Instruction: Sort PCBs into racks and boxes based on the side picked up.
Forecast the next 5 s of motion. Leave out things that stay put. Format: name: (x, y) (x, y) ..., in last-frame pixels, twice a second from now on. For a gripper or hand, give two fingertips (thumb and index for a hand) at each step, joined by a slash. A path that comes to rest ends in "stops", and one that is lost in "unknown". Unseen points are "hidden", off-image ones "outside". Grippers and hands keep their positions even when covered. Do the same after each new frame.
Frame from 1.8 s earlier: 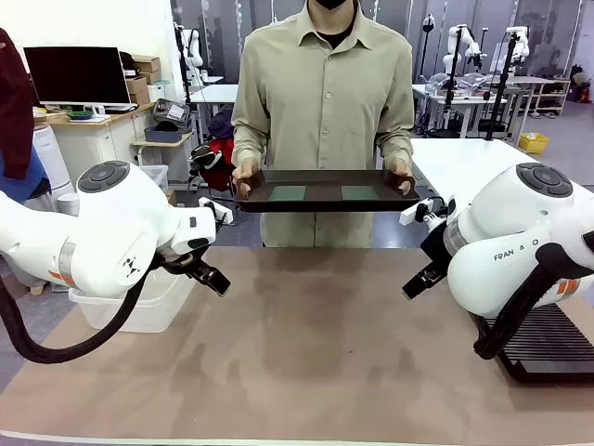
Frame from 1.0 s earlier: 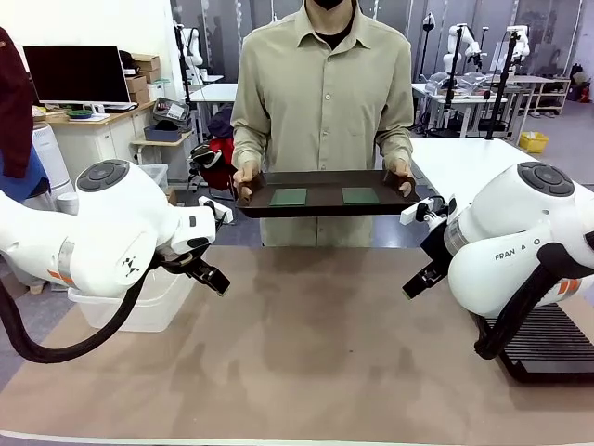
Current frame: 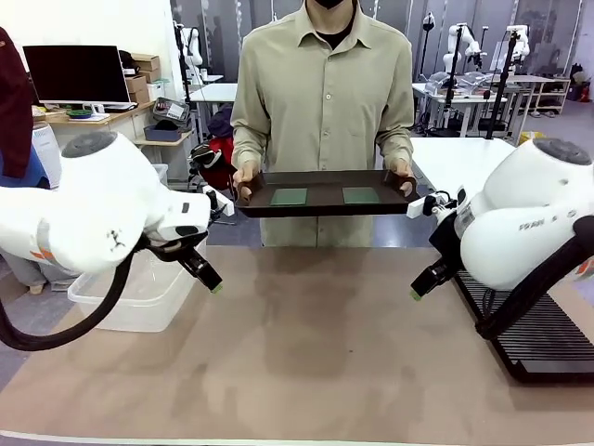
hand on the left: (247, 179)/(247, 197) (247, 178)/(247, 195) (247, 177)/(247, 195) (248, 177)/(248, 195) (249, 177)/(249, 195) (250, 176)/(250, 195) (250, 176)/(249, 194) (249, 176)/(248, 194) (247, 176)/(246, 194) (255, 178)/(246, 195) (298, 180)/(253, 192)
hand on the right: (402, 176)/(405, 194) (402, 174)/(405, 193) (402, 173)/(405, 192) (402, 174)/(405, 192) (403, 174)/(406, 192) (403, 173)/(406, 192) (398, 175)/(405, 191) (391, 182)/(404, 192) (390, 184)/(403, 193) (388, 185)/(401, 195) (382, 187)/(397, 197)
robot's left gripper: (218, 290)/(194, 267) (197, 262)/(181, 239) (182, 200)/(161, 181) (175, 188)/(152, 171) (179, 186)/(159, 173) (173, 160)/(164, 154) (175, 147)/(164, 139) (171, 143)/(159, 135) stops
robot's right gripper: (444, 278)/(415, 296) (473, 247)/(450, 265) (499, 179)/(478, 194) (509, 159)/(491, 173) (515, 156)/(497, 168) (530, 140)/(513, 151) (535, 131)/(518, 143) (534, 130)/(518, 142) (535, 118)/(517, 130) (533, 112)/(515, 124) (534, 111)/(516, 123)

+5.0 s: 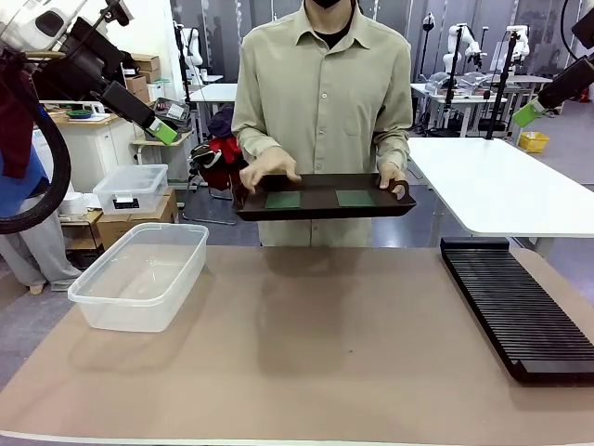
green circuit board: (283, 200) (284, 194) (245, 156) (221, 140) (222, 147) (228, 155) (230, 159) (232, 160) (234, 162) (231, 162) (227, 161)
green circuit board: (355, 198) (355, 194) (362, 190) (359, 189) (359, 196) (362, 205) stops
dark brown tray: (322, 196) (324, 196) (332, 189) (327, 187) (325, 194) (330, 202) (331, 204) (331, 205) (331, 205) (330, 204) (328, 202)
hand on the left: (298, 180)/(253, 192) (292, 190)/(262, 197) (251, 148)/(228, 152) (223, 130)/(201, 137) (224, 138)/(203, 144) (231, 146)/(209, 149) (234, 149)/(211, 152) (235, 150)/(211, 153) (236, 151)/(212, 155) (234, 151)/(210, 154) (231, 150)/(208, 153)
hand on the right: (382, 187)/(397, 197) (383, 184)/(398, 192) (389, 184)/(406, 192) (385, 182)/(402, 191) (385, 187)/(401, 195) (390, 193)/(405, 201) stops
robot's left gripper: (172, 142)/(160, 133) (172, 142)/(160, 133) (172, 142)/(160, 133) (172, 142)/(160, 133) (172, 142)/(160, 133) (172, 142)/(160, 133) (174, 144)/(159, 139) (184, 135)/(165, 155) (193, 141)/(177, 168) (200, 134)/(185, 170) (206, 134)/(199, 177)

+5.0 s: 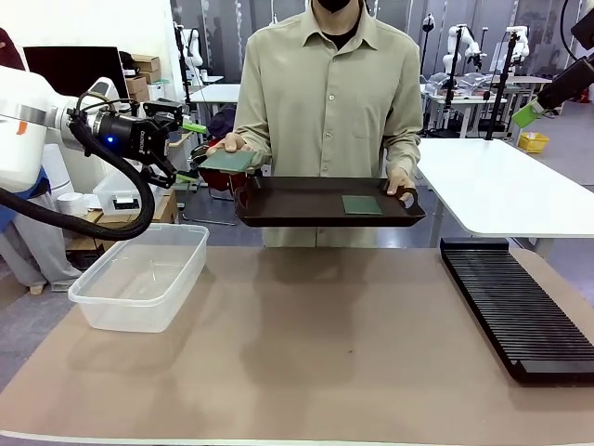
hand on the left: (231, 150)/(208, 153) (230, 149)/(207, 151) (227, 147)/(207, 150) (225, 145)/(208, 148) (224, 143)/(207, 145) (224, 141)/(206, 143) (225, 141)/(206, 143) (232, 159)/(214, 176) (241, 184)/(227, 217) (242, 194)/(235, 206) (255, 196)/(247, 206)
robot's left gripper: (206, 134)/(199, 177) (209, 137)/(204, 177) (216, 141)/(213, 169) (216, 149)/(216, 159) (216, 153)/(216, 156) stops

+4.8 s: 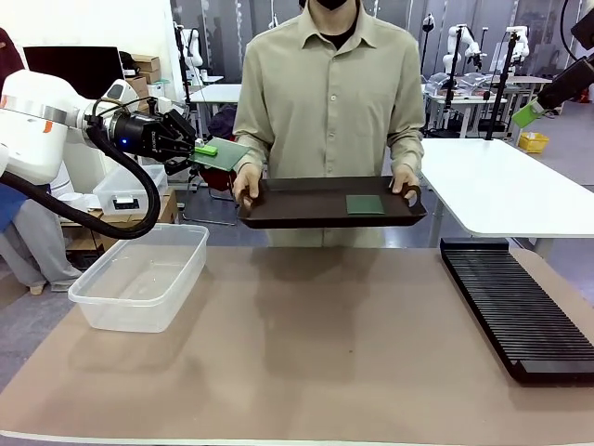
green circuit board: (220, 153) (220, 153) (205, 160) (183, 180) (166, 211) (157, 242) (158, 264) (160, 273) (162, 280) (160, 293) (159, 298)
hand on the left: (253, 196)/(245, 206) (258, 195)/(250, 205) (263, 196)/(254, 204) (265, 194)/(255, 202) stops
robot's left gripper: (217, 155)/(217, 156) (217, 155)/(217, 156) (203, 159)/(203, 160) (181, 178)/(181, 179) (165, 212)/(164, 213) (154, 243)/(153, 243) (154, 267)/(154, 267) (161, 278)/(160, 278) (171, 273)/(156, 279) (170, 259)/(143, 271) (169, 249)/(140, 260)

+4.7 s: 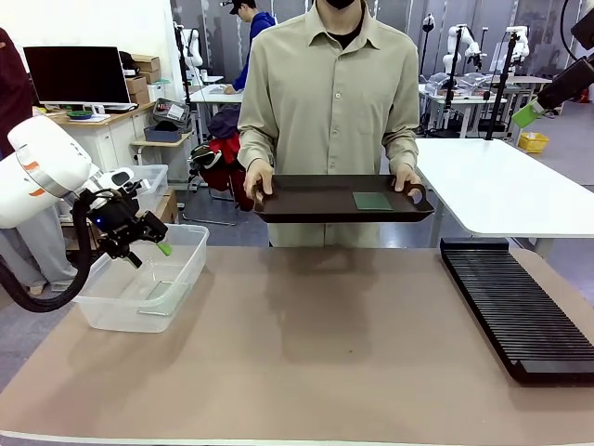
green circuit board: (372, 201) (372, 200) (372, 200) (374, 200) (373, 201) (372, 203) (372, 203) (371, 203) (369, 203) (364, 206) (347, 210)
dark brown tray: (341, 199) (339, 198) (340, 197) (341, 198) (341, 199) (340, 200) (339, 201) (339, 201) (336, 200) (332, 204) (324, 206)
hand on the left: (268, 192)/(260, 201) (268, 192)/(259, 200) (269, 192)/(260, 200) (270, 193)/(261, 200) (269, 193)/(259, 201) (267, 194)/(258, 202) (268, 195)/(259, 203) (266, 195)/(258, 203) (264, 195)/(255, 203) (292, 181)/(263, 195) (327, 189)/(296, 203)
hand on the right: (397, 190)/(412, 195) (398, 189)/(412, 195) (399, 189)/(413, 195) (400, 189)/(415, 194) (399, 190)/(413, 196) (398, 191)/(412, 197) (398, 191)/(413, 198) (398, 191)/(412, 197) (397, 191)/(410, 198) (390, 193)/(403, 200) (381, 193)/(394, 199)
robot's left gripper: (169, 255)/(140, 266) (169, 248)/(141, 260) (169, 250)/(141, 261) (169, 250)/(141, 261) (151, 231)/(130, 236) (137, 177)/(127, 175) (151, 141)/(145, 137) stops

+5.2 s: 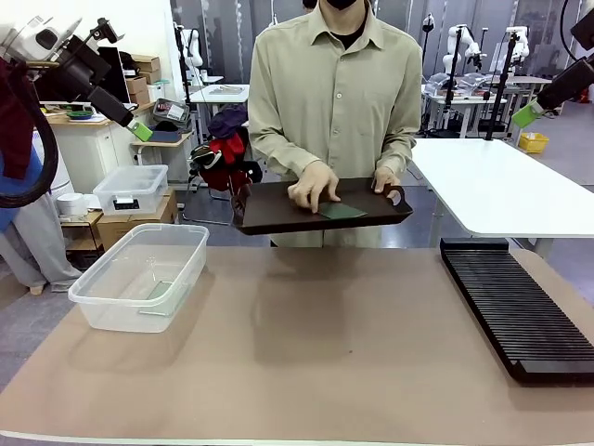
green circuit board: (338, 211) (274, 157) (236, 138) (214, 141) (214, 145) (219, 151) (216, 153) stops
dark brown tray: (320, 205) (323, 207) (317, 206) (307, 205) (312, 208) (321, 212) (321, 213) (323, 214) stops
hand on the left: (337, 200)/(314, 211) (270, 152)/(259, 162) (234, 133)/(224, 142) (218, 133)/(204, 142) (218, 137)/(202, 143) (223, 141)/(205, 144) (219, 144)/(202, 147) (218, 147)/(200, 149) (218, 146)/(200, 150) stops
hand on the right: (378, 191)/(391, 198) (382, 194)/(396, 201) (376, 194)/(391, 201) (364, 193)/(378, 199) (369, 196)/(383, 203) (379, 200)/(392, 207) (379, 200)/(392, 208) (380, 201)/(394, 209) (383, 201)/(397, 208) stops
robot's left gripper: (148, 139)/(143, 133) (148, 139)/(143, 133) (148, 139)/(143, 133) (148, 139)/(143, 133) (148, 139)/(143, 133) (159, 137)/(149, 148) (180, 121)/(172, 150) (197, 127)/(190, 161) (207, 133)/(201, 170) (210, 136)/(204, 173) (213, 153)/(212, 160)

